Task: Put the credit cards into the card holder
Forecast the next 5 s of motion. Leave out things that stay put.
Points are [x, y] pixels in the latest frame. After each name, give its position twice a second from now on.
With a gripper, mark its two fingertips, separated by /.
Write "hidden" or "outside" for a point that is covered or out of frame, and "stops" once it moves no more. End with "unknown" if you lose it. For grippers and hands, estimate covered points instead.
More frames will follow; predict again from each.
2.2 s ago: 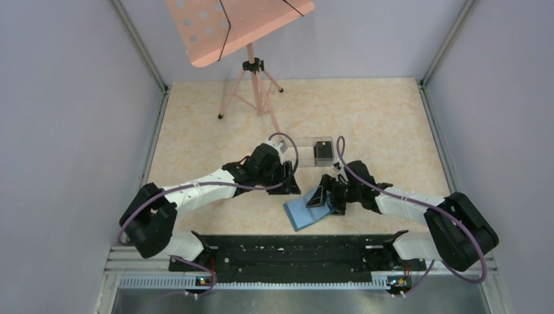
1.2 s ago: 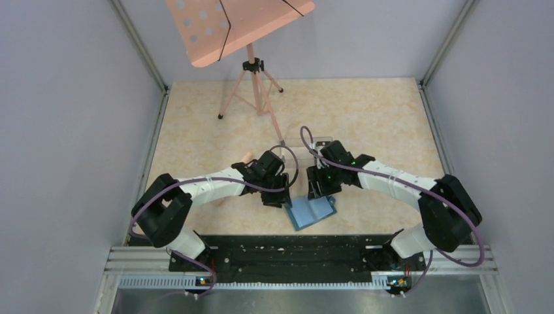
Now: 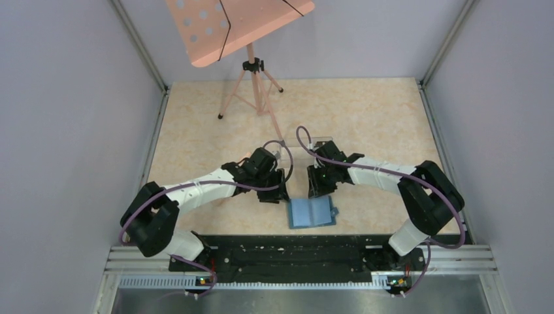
clear plastic box: [308, 152] [308, 152] [309, 152] [301, 159] [292, 167] [287, 171] [285, 173] [281, 173] [275, 174] stops
black credit card: [323, 150] [323, 150] [323, 150] [316, 157] [308, 164] [304, 167] [302, 169] [299, 170] [293, 173] stops
stack of black cards: hidden [323, 152] [323, 152] [316, 159] [308, 166] [304, 169] [302, 171] [299, 172] [293, 174] stops
robot's left gripper: [279, 201]/[289, 200] [280, 193]/[290, 191] [279, 194]/[288, 192] [280, 190]/[289, 188] [282, 184]/[292, 182] [284, 173]/[292, 170] [286, 172]/[292, 169] [286, 172]/[291, 170] [285, 173]/[287, 172] stops
robot's right gripper: [310, 196]/[315, 195] [324, 162]/[338, 163] [331, 154]/[334, 154] [329, 158]/[329, 158] [309, 172]/[315, 173] [300, 171]/[306, 172] [303, 161]/[314, 162] [301, 179]/[307, 179] [296, 181]/[302, 181] stops

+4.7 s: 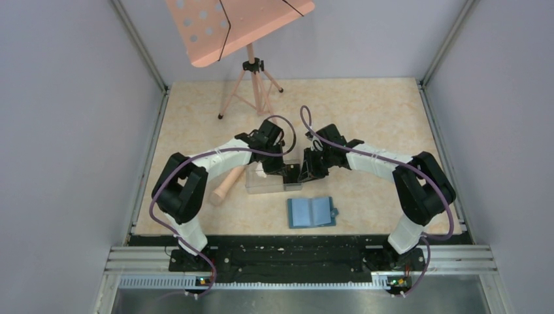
robot's left gripper: [286, 174]/[286, 174] [286, 174]/[286, 174] [289, 169]/[290, 169] [295, 168]/[299, 167] [288, 174]/[291, 173] stops

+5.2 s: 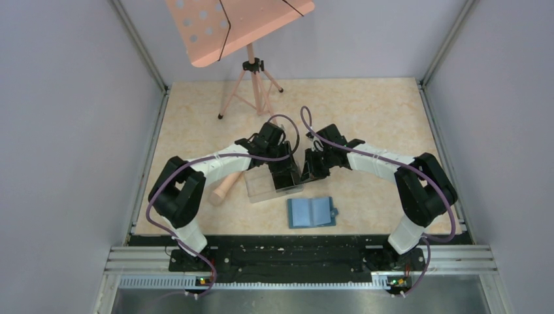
clear plastic box: [274, 181] [274, 181] [274, 181] [275, 181] [275, 181] [276, 181] [275, 179] [275, 170] [278, 159] stops
black credit card: [293, 173] [296, 172] [302, 166] [308, 160] [311, 158] [317, 169] [323, 185] [324, 193] [322, 195] [320, 198] [317, 200]
robot's left gripper: [291, 173]/[298, 171] [296, 174]/[296, 174] [296, 155]/[296, 155] [309, 157]/[309, 157] [305, 157]/[310, 156] [282, 197]/[290, 197] [273, 205]/[278, 206] [282, 192]/[288, 192] [289, 184]/[296, 184] [281, 200]/[289, 200] [287, 207]/[287, 207]
robot's right gripper: [301, 181]/[302, 181] [301, 181]/[304, 181] [301, 155]/[315, 156] [309, 159]/[312, 159] [311, 161]/[311, 161] [319, 174]/[319, 174] [325, 191]/[325, 191] [326, 197]/[326, 197] [324, 201]/[324, 201] [320, 206]/[321, 206] [318, 207]/[318, 207]

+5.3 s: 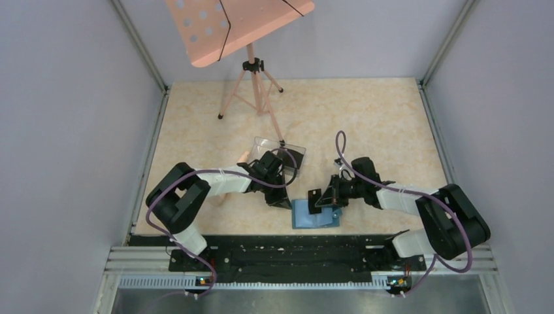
black credit card: [315, 201] [312, 195] [316, 199] [320, 206] [320, 207] [321, 202] [320, 193] [316, 190] [314, 193] [315, 200] [316, 205]
robot's left gripper: [291, 207]/[291, 207] [290, 199]/[290, 199] [282, 204]/[286, 202] [289, 207]/[299, 201] [299, 206]/[303, 203] [301, 206]/[301, 206] [292, 200]/[292, 200] stops
robot's right gripper: [315, 205]/[316, 205] [311, 192]/[311, 192] [318, 200]/[318, 200] [322, 211]/[323, 211] [323, 211]/[323, 211] [323, 208]/[323, 208] [321, 196]/[321, 196] [317, 192]/[317, 192] [315, 197]/[315, 197] [317, 205]/[317, 205] [316, 208]/[316, 208]

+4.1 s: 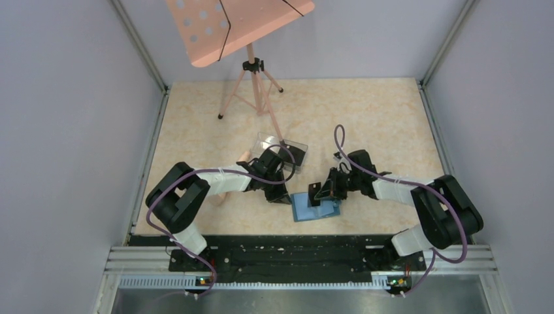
black credit card: [314, 194] [315, 202] [316, 204] [317, 204] [316, 204] [309, 204] [309, 203] [309, 203] [308, 203] stops
robot's left gripper: [290, 203]/[290, 203] [290, 203]/[290, 203] [290, 203]/[290, 203] [290, 203]/[290, 203] [295, 202]/[295, 202] [295, 203]/[295, 203] [275, 205]/[287, 200] [274, 207]/[286, 202] [284, 205]/[290, 201] [292, 202]/[292, 202] [292, 198]/[292, 198]
robot's right gripper: [315, 198]/[315, 198] [317, 206]/[317, 206] [316, 208]/[316, 208] [313, 203]/[322, 205] [305, 205]/[318, 206] [301, 206]/[309, 207] [300, 204]/[314, 205] [300, 204]/[314, 205] [301, 204]/[313, 205] [299, 205]/[306, 206] [297, 204]/[310, 204]

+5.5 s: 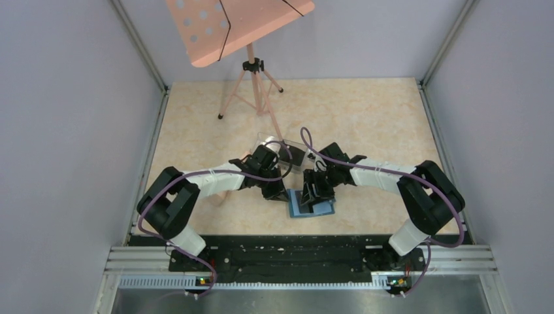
robot's left gripper: [289, 199]/[289, 199] [287, 200]/[287, 200] [277, 201]/[286, 199] [284, 195]/[293, 193] [290, 197]/[298, 195] [288, 205]/[294, 203] [290, 199]/[297, 198] [289, 200]/[295, 199] [290, 196]/[294, 195] [290, 200]/[295, 199] [289, 203]/[295, 202]

